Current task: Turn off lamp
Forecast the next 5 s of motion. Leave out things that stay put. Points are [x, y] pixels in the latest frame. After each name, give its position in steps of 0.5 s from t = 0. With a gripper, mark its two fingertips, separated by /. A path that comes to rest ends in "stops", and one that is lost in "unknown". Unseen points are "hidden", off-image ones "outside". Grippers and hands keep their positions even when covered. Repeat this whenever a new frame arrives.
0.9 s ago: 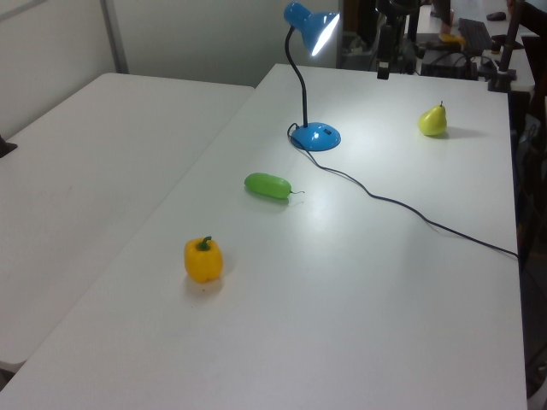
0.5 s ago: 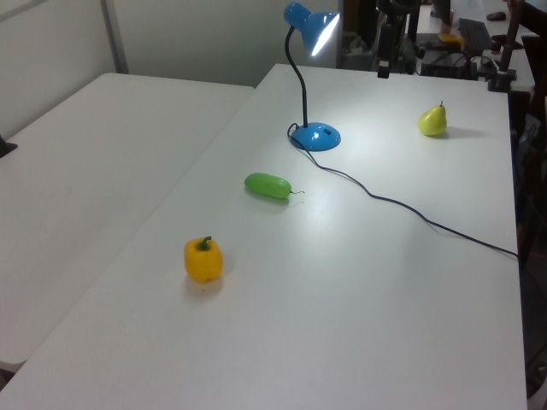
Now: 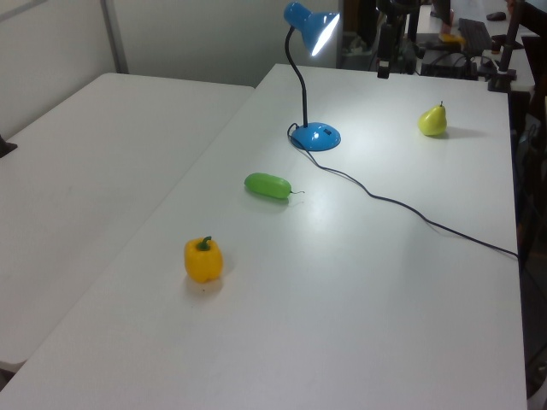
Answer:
gripper: [391, 63]/[382, 77] [389, 69]/[383, 79] [386, 76]/[385, 77] [383, 76]/[383, 76] [384, 79]/[384, 79] [373, 101]/[373, 101] [360, 111]/[360, 111] [345, 114]/[345, 115] [335, 115]/[335, 115] [331, 120]/[330, 121] [329, 122]/[328, 122]

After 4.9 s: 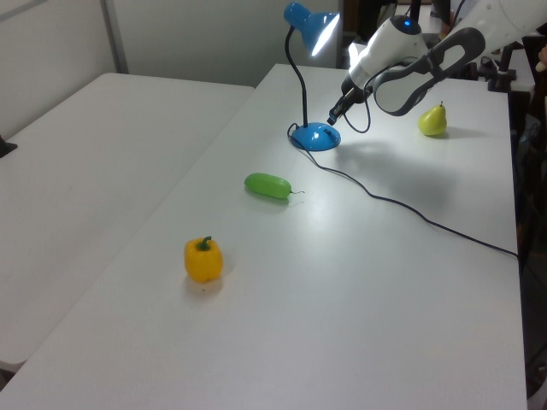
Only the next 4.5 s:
gripper: [331, 123]/[330, 123] [328, 127]/[328, 127] [327, 128]/[327, 128] [327, 128]/[327, 128] [327, 129]/[327, 129] [329, 130]/[329, 130] [346, 130]/[346, 131] [384, 115]/[375, 126] [411, 74]/[398, 87] [396, 68]/[380, 81]

